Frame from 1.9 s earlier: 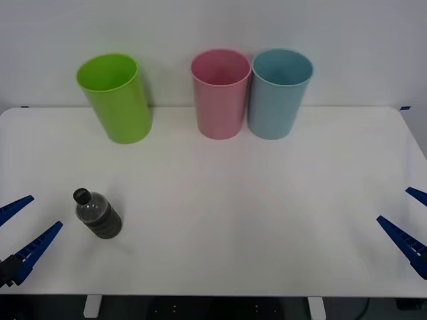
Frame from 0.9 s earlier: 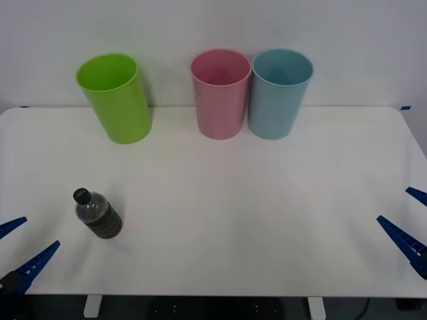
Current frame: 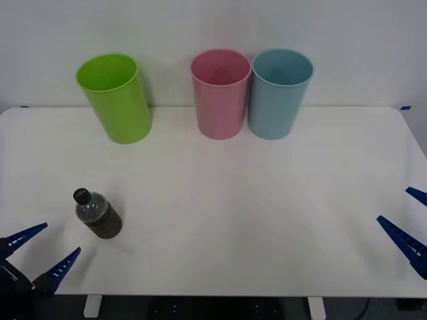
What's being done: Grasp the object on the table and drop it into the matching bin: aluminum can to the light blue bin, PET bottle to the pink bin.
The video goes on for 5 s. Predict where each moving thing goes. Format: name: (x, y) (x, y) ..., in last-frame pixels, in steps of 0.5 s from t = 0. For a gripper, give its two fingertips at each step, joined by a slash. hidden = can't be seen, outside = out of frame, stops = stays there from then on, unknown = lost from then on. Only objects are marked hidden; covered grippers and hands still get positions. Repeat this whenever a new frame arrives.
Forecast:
PET bottle with black cap: (98, 214) (98, 214) (98, 214) (97, 214) (97, 213) (90, 208) (83, 199) (74, 170) (90, 126) (107, 81) (131, 45)
robot's left gripper: (76, 248)/(44, 226) (97, 238)/(66, 219) (110, 226)/(79, 209) (119, 218)/(89, 202) (113, 216)/(92, 204) (101, 210)/(96, 207) (92, 197)/(87, 194) (84, 168)/(79, 166) (94, 121)/(89, 119) (110, 70)/(104, 69) (140, 40)/(134, 40)

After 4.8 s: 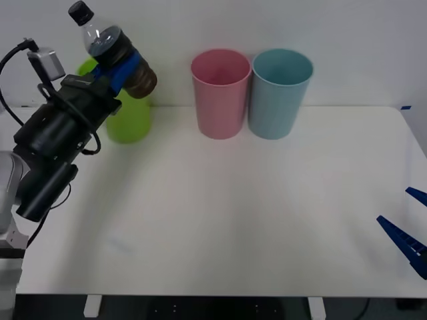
PET bottle with black cap: (117, 55) (152, 32) (184, 21) (204, 13) (208, 16) (213, 18) (218, 45) (225, 97) stops
robot's left gripper: (128, 51)/(122, 51) (161, 28)/(155, 28) (195, 18)/(188, 17) (208, 9)/(201, 8) (214, 10)/(207, 10) (220, 12)/(213, 11) (235, 12)/(201, 9) (228, 14)/(190, 13) (201, 33)/(166, 30) (164, 61)/(133, 53) (109, 98)/(78, 84)

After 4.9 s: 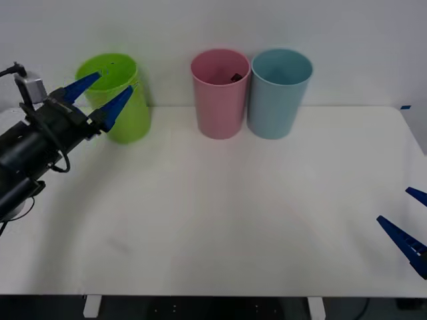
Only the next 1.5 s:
robot's left gripper: (125, 89)/(95, 76) (75, 125)/(44, 106) (34, 167)/(2, 144) (8, 205)/outside

